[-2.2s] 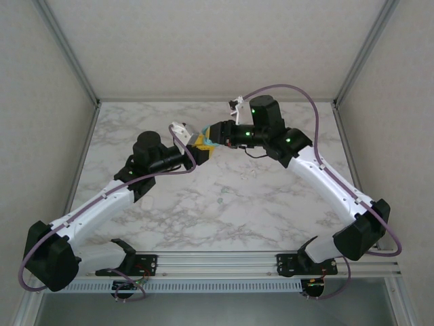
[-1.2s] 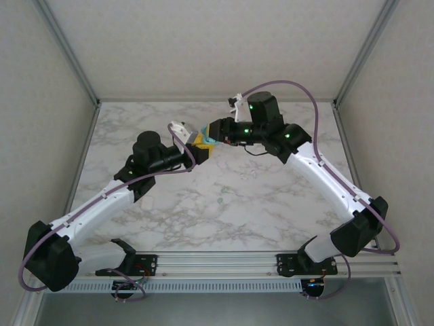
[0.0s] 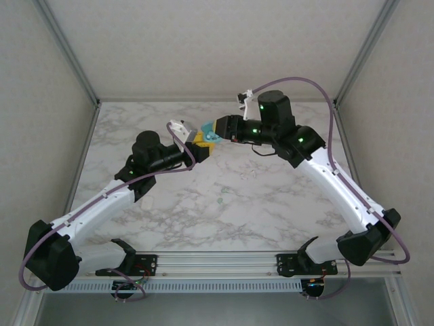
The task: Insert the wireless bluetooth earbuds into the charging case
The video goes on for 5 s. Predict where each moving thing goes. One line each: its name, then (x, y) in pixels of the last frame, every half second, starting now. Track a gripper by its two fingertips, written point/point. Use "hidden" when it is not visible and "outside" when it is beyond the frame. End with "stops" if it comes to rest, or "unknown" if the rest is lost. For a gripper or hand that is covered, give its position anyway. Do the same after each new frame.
robot's right gripper: (212, 128)/(217, 130) (214, 133)/(219, 134) (209, 132)/(214, 133) (208, 133)/(213, 134) (207, 134)/(210, 135) (206, 136)/(210, 136) (206, 140)/(210, 138) (207, 144)/(213, 139) (211, 138)/(217, 134) (212, 134)/(218, 133) (209, 134)/(214, 134)

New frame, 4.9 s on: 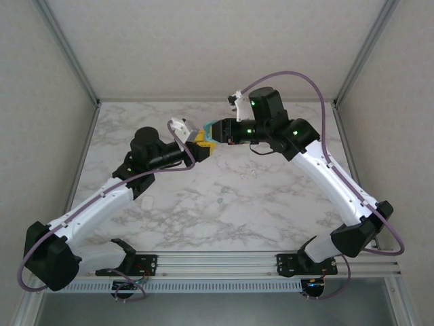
robot's right gripper: (209, 133)/(215, 134) (207, 135)/(213, 135) (207, 137)/(212, 136) (209, 137)/(213, 136) (209, 140)/(213, 137) (211, 144)/(215, 139) (211, 140)/(216, 133) (216, 134)/(221, 131) (211, 131)/(218, 132) (206, 128)/(212, 129) (205, 131)/(211, 131)

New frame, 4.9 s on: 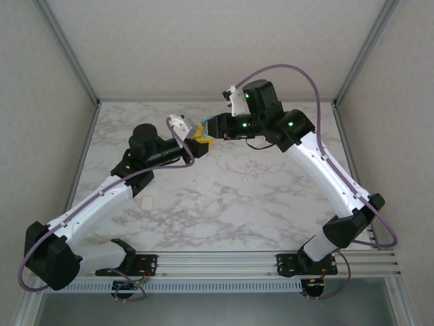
blue charging case: (210, 128) (211, 129) (213, 132) (218, 137) (219, 139) (219, 141) (218, 140) (218, 139) (218, 137) (218, 132) (215, 128)
robot's left gripper: (208, 131)/(213, 138) (208, 133)/(212, 139) (208, 134)/(212, 140) (216, 140)/(218, 147) (217, 143)/(218, 151) (217, 145)/(218, 153) (217, 146)/(217, 153) (216, 145)/(217, 152) (217, 142)/(217, 150) (214, 136)/(216, 143) (210, 130)/(214, 137)
robot's right gripper: (205, 130)/(211, 131) (204, 133)/(210, 132) (206, 133)/(210, 132) (211, 134)/(215, 132) (213, 142)/(216, 138) (215, 145)/(217, 140) (215, 147)/(216, 142) (213, 147)/(215, 141) (215, 148)/(218, 137) (222, 137)/(224, 132) (215, 139)/(217, 138)

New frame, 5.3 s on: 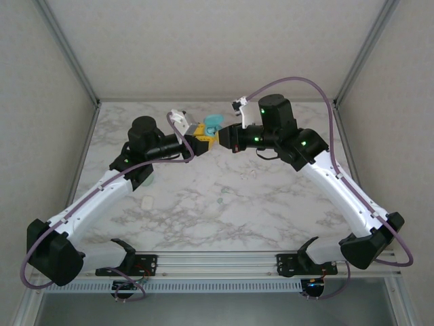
blue charging case: (214, 126) (214, 126) (214, 127) (214, 127) (215, 128) (216, 128) (216, 128) (215, 131) (218, 144) (219, 155) (220, 159)
robot's left gripper: (210, 130)/(214, 137) (210, 130)/(214, 137) (209, 130)/(213, 136) (212, 136)/(216, 143) (212, 135)/(216, 142) (212, 131)/(216, 138) (213, 125)/(217, 132) (211, 126)/(219, 139) (185, 133)/(202, 144) (156, 142)/(178, 144) (154, 145)/(176, 147)
robot's right gripper: (214, 137)/(216, 136) (213, 134)/(214, 133) (212, 132)/(215, 131) (228, 103)/(238, 105) (216, 121)/(227, 123) (218, 127)/(226, 133) (215, 125)/(217, 131) (217, 126)/(218, 130) (220, 133)/(222, 137) (217, 153)/(221, 156) (218, 155)/(222, 159)

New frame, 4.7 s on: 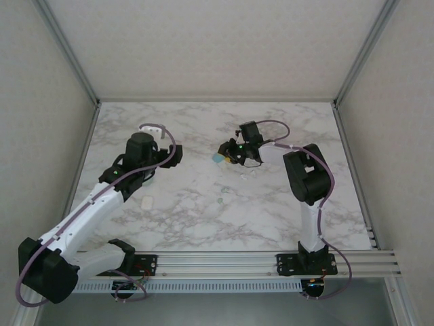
mint green charging case: (146, 178) (146, 178) (146, 178) (146, 178) hidden hidden hidden (201, 156) stops
robot's left gripper: (154, 144)/(176, 146) (153, 147)/(175, 149) (144, 153)/(166, 155) (138, 171)/(156, 174) (139, 178)/(153, 182) (142, 181)/(149, 183) (169, 155)/(175, 161) (195, 157)/(198, 166) (202, 153)/(204, 162) stops
robot's right gripper: (217, 154)/(221, 157) (218, 156)/(224, 160) (222, 157)/(233, 162) (228, 139)/(241, 144) (232, 145)/(245, 149) (233, 148)/(246, 152) (237, 144)/(247, 150) (222, 144)/(228, 149) (208, 153)/(214, 158) (203, 153)/(208, 158) (203, 155)/(206, 157)

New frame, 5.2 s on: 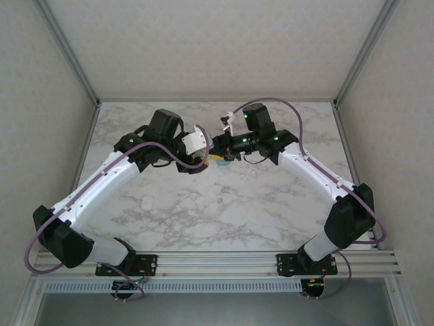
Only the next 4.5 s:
mint green charging case: (203, 153) (218, 129) (213, 118) (213, 123) (213, 129) (214, 133) (214, 133) (213, 126) (214, 121) (213, 121)
robot's left gripper: (201, 148)/(207, 163) (186, 126)/(198, 142) (204, 117)/(212, 133) (210, 116)/(215, 128) (212, 124)/(215, 132) (213, 133)/(215, 142) (213, 132)/(217, 143) (211, 125)/(216, 139) (210, 118)/(215, 132) (211, 119)/(215, 131)
robot's right gripper: (203, 154)/(206, 156) (222, 128)/(222, 131) (219, 118)/(218, 122) (216, 118)/(215, 122) (216, 120)/(217, 128) (218, 133)/(221, 139) (217, 134)/(218, 138) (217, 124)/(216, 128) stops

